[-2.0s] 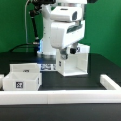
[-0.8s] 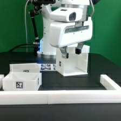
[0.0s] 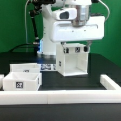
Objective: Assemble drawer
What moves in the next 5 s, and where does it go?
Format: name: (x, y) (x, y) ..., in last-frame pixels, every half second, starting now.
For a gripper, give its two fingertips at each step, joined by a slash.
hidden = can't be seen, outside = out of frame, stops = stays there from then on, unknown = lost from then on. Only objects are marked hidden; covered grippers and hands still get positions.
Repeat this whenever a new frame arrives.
gripper: (69, 52)/(85, 51) (75, 43)/(90, 42) (74, 43)/(90, 42) (77, 42)/(91, 41) (78, 47)/(92, 46) (76, 49)/(90, 48) (76, 49)/(90, 48) (79, 49)/(87, 48) (83, 48)/(84, 48) stops

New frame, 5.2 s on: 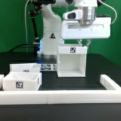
white drawer housing: (72, 60) (73, 64) (73, 66) (74, 67) (78, 70) (81, 72) (83, 71) (85, 70) (88, 70) (91, 71) (95, 73)
gripper: (84, 49)/(85, 49) (87, 53)/(88, 53) (88, 55)/(89, 55) (88, 55)/(89, 55) (94, 58)/(95, 58) (97, 59)/(98, 59) (101, 59)/(102, 59) (97, 60)/(99, 59) (97, 59)/(98, 59) (97, 62)/(98, 62) (98, 63)/(98, 64)

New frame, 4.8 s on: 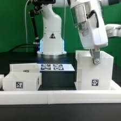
white drawer housing: (94, 72) (97, 73) (98, 74) stops
gripper: (97, 63)/(97, 63) (101, 64)/(101, 65) (104, 66)/(104, 66) (102, 65)/(106, 67) (101, 63)/(109, 63) (90, 50)/(106, 46) (83, 49)/(101, 44) (66, 54)/(88, 49) (51, 55)/(73, 52) (30, 62)/(52, 60) (28, 63)/(50, 63)

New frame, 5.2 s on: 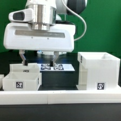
white drawer with knob: (22, 82) (22, 82) (22, 82) (22, 82) (22, 82) (22, 82) (22, 82) (23, 82) (25, 80) (27, 77) (31, 78)
gripper: (27, 66)/(49, 67) (22, 70)/(44, 71) (22, 73)/(43, 73) (23, 73)/(43, 74) (29, 81)/(49, 81) (30, 85)/(49, 85) (36, 85)/(43, 85) (39, 85)/(40, 85) (42, 81)/(43, 81) (41, 79)/(42, 79) (40, 79)/(41, 78)

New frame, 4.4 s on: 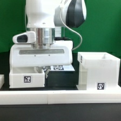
white drawer with knob: (27, 77) (30, 78) (34, 78) (41, 80) (45, 80) (55, 82) (48, 82) (51, 82) (60, 84) (66, 84) (67, 85)
gripper: (41, 79)/(43, 79) (41, 79)/(42, 79) (40, 79)/(40, 78) (43, 78)/(43, 78) (43, 79)/(43, 79) (52, 80)/(52, 80) (45, 80)/(45, 80) (50, 81)/(50, 81) (53, 83)/(53, 83) (59, 83)/(59, 83) (60, 83)/(60, 83)

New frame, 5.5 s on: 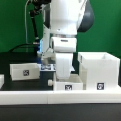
white drawer with knob: (68, 85) (68, 84) (67, 83) (69, 83) (69, 84) (68, 84) (68, 84) (69, 84) stops
gripper: (61, 83)/(61, 83) (61, 83)/(61, 83) (60, 82)/(60, 82) (62, 82)/(62, 82) (63, 83)/(63, 82) (63, 83)/(63, 83) (62, 83)/(62, 83) (65, 84)/(65, 83) (63, 84)/(63, 83) stops

